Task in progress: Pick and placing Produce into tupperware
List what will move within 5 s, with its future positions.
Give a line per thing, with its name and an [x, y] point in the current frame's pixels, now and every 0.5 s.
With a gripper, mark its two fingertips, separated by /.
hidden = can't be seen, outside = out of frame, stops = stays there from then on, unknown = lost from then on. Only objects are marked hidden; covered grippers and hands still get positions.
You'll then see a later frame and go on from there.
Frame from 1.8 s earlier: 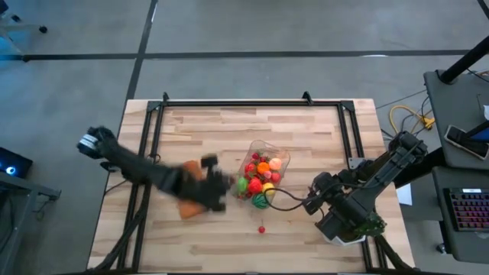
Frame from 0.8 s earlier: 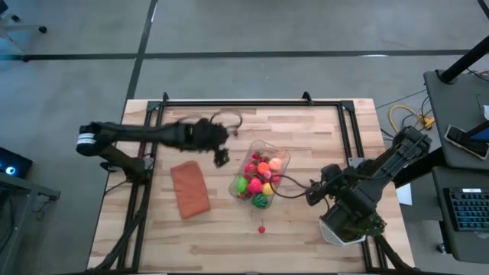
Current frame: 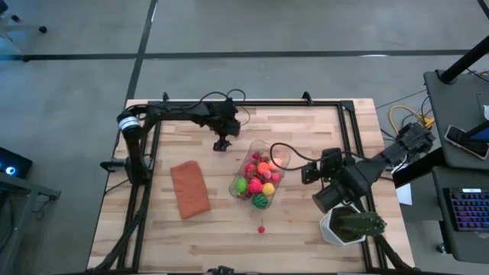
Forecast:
dark red cherry: hidden hidden hidden [235, 135] hidden hidden hidden hidden [254, 161] stops
robot's left gripper: [233, 132]/[231, 143] [236, 126]/[235, 137] [238, 129]/[237, 138] [235, 132]/[234, 135] [235, 129]/[235, 131] [253, 154]/[252, 158] [257, 168]/[257, 171] [254, 156]/[255, 168] [241, 150]/[244, 165] [214, 167]/[218, 180] [198, 187]/[202, 199]
robot's right gripper: [309, 162]/[321, 160] [309, 162]/[322, 160] [310, 164]/[323, 162] [310, 164]/[323, 162] [311, 165]/[323, 162] [311, 165]/[323, 162] [311, 167]/[324, 163] [312, 169]/[325, 165] [288, 194]/[296, 184] [282, 214]/[288, 203] [263, 234]/[271, 225]

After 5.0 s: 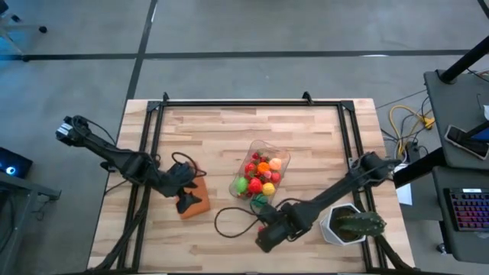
bright red cherry: [261, 229] hidden hidden hidden hidden hidden hidden [261, 177] stops
robot's left gripper: [198, 187]/[202, 199] [194, 186]/[196, 200] [192, 184]/[193, 198] [193, 185]/[194, 198] [193, 185]/[194, 198] [194, 183]/[195, 197] [193, 187]/[195, 200] [200, 196]/[195, 210] [191, 171]/[182, 183] [175, 149]/[170, 162] [174, 147]/[170, 160]
robot's right gripper: [264, 233]/[272, 224] [254, 233]/[266, 225] [258, 229]/[268, 223] [260, 231]/[266, 227] [261, 232]/[266, 228] [264, 198]/[270, 195] [260, 180]/[272, 173] [261, 185]/[274, 175] [275, 167]/[287, 160] [298, 163]/[301, 158] [309, 173]/[305, 162]

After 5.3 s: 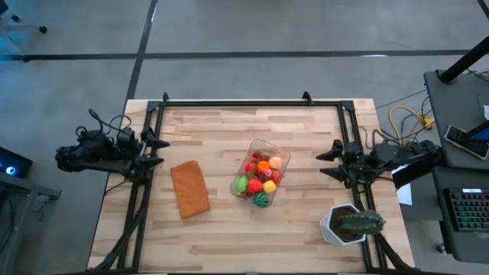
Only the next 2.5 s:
robot's right gripper: [319, 170]/[315, 158] [320, 163]/[320, 152] [310, 164]/[311, 154] stops

